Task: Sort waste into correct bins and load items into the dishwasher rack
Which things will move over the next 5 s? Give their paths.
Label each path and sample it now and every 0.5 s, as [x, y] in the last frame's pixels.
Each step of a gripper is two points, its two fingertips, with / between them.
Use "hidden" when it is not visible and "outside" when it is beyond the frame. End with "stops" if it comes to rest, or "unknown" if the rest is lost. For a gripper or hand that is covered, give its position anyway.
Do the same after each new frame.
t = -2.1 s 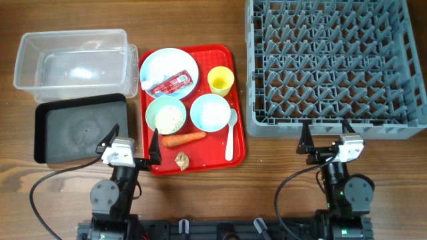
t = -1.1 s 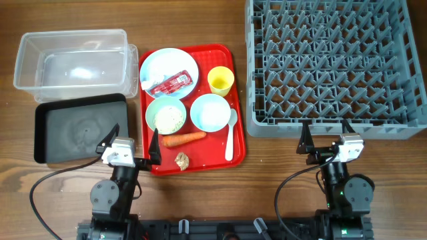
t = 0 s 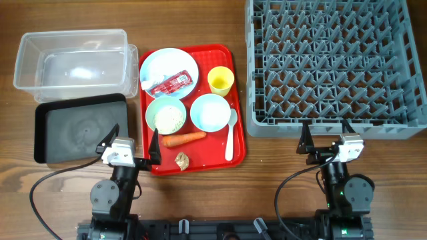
crumpled white tissue: [153, 81] [153, 81] [153, 81] [153, 81] [153, 81] [153, 81] [153, 81] hidden hidden hidden [124, 26]
robot's left gripper: [118, 125]/[154, 129] [118, 125]/[154, 129] [117, 127]/[151, 125] [114, 96]/[149, 90] [121, 71]/[156, 65] [119, 52]/[154, 45] [135, 57]/[166, 50] [148, 80]/[170, 76] [153, 81]/[160, 80] [154, 69]/[154, 69] [94, 46]/[99, 43]
robot's right gripper: [305, 121]/[342, 120] [305, 121]/[342, 120] [307, 120]/[344, 118] [312, 111]/[351, 110] [309, 74]/[347, 74] [302, 70]/[337, 68] [300, 70]/[335, 68] stops

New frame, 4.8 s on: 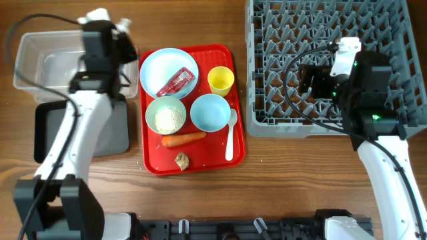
crumpled white tissue: [124, 26] hidden [85, 75] [85, 75] [85, 75] [85, 75] hidden [85, 75] stops
red wrapper: [175, 83] [175, 83] [175, 83] [175, 83] [180, 76] [176, 62] [102, 31] [85, 44] hidden [148, 97] [148, 97]
robot's left gripper: [119, 40]/[119, 40] [90, 50]/[105, 42] [154, 60]/[184, 64] [171, 76]/[195, 83] [178, 81]/[183, 82] [172, 70]/[172, 70] [103, 46]/[103, 46] [86, 60]/[101, 53] [149, 47]/[168, 46] [147, 57]/[166, 56] [150, 79]/[169, 78]

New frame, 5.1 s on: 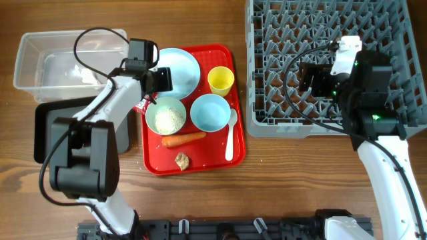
red wrapper: [148, 97] [147, 95] [129, 69] [79, 81] hidden [70, 82] stops
yellow cup: [221, 81] [221, 81] [221, 81] [221, 81] [221, 81] [221, 81] [223, 83] [207, 48] [226, 53] [240, 65] [244, 68]
robot's left gripper: [150, 81]/[169, 80] [158, 79]/[158, 79] [127, 44]/[127, 44] [64, 61]/[83, 51] [130, 42]/[151, 39] [195, 61]/[216, 63] [214, 77]/[218, 77] [198, 47]/[198, 47] [219, 56]/[219, 56] [233, 69]/[233, 69] [236, 70]/[236, 70]
robot's right gripper: [301, 65]/[336, 63] [301, 65]/[337, 62] [301, 65]/[337, 62] [301, 63]/[337, 61] [301, 63]/[337, 61] [301, 63]/[337, 61] [301, 65]/[337, 62] [297, 49]/[332, 46] [259, 63]/[274, 39] [257, 69]/[269, 43] [249, 75]/[259, 48]

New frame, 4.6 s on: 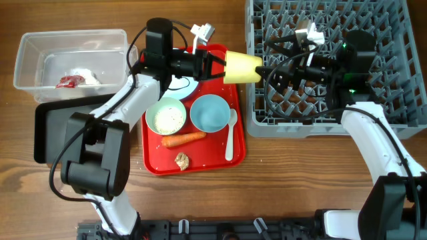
yellow cup: [243, 67] [244, 68] [245, 68] [244, 67] [245, 65] [267, 58] [328, 57] [372, 78] [381, 93] stops
robot's left gripper: [236, 70]/[236, 70] [236, 70]/[236, 70] [238, 70]/[238, 70] [238, 70]/[238, 70] [237, 67]/[238, 67] [207, 56]/[212, 54] [161, 58]/[173, 55] [155, 55]/[168, 52] [155, 58]/[168, 55] [154, 60]/[168, 57] [152, 77]/[171, 72]
robot's right gripper: [256, 70]/[267, 44] [247, 76]/[256, 49] [242, 80]/[250, 53] [239, 77]/[245, 55] [239, 76]/[245, 56] [257, 60]/[271, 48] [325, 56]/[347, 60] [384, 76]/[408, 89] [384, 82]/[407, 95] [378, 74]/[409, 92] [318, 45]/[347, 47]

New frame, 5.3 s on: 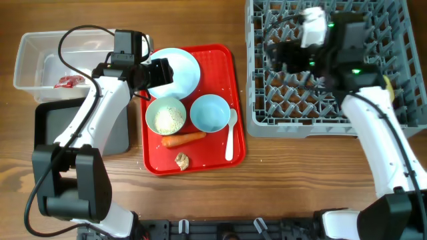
light blue bowl: [210, 113] [210, 113] [210, 113] [211, 109] [214, 91] [221, 71] [228, 51] [240, 53] [250, 55] hidden [415, 11]
robot's left gripper: [152, 76]/[172, 72] [185, 82]/[203, 84] [197, 96]/[214, 101] [200, 103]/[200, 104] [188, 73]/[188, 73] [204, 48]/[204, 48] [208, 47]/[209, 47] [226, 51]/[226, 51] [222, 48]/[231, 50] [160, 42]/[172, 40] [147, 41]/[158, 39]
robot's right gripper: [265, 50]/[294, 42] [258, 52]/[289, 45] [259, 53]/[289, 46] [259, 54]/[289, 47] [264, 54]/[295, 48] [256, 53]/[282, 45] [249, 55]/[272, 48] [264, 50]/[268, 49] [276, 45]/[276, 45] outside [426, 4]/[426, 4]

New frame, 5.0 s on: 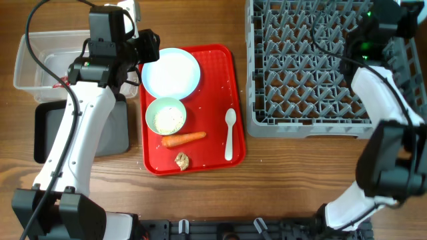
light blue bowl: [415, 11] [398, 25] [382, 31] [371, 38] stops
light blue plate: [171, 74] [171, 74] [171, 74] [171, 74] [171, 74] [171, 74] [171, 74] [175, 76] [181, 75] [212, 35] hidden
robot's left gripper: [147, 41]/[158, 39] [147, 43]/[158, 41] [147, 43]/[158, 41] [146, 44]/[159, 42] [144, 53]/[161, 49] [109, 60]/[135, 52] [82, 75]/[109, 59] stops
robot's right gripper: [426, 4]/[426, 4] [407, 28]/[407, 28] [379, 28]/[389, 26] [337, 43]/[353, 39] [271, 13]/[290, 5] [205, 49]/[221, 38] [193, 59]/[208, 51] [198, 73]/[206, 68] [205, 64]/[206, 64] [232, 16]/[232, 16] outside

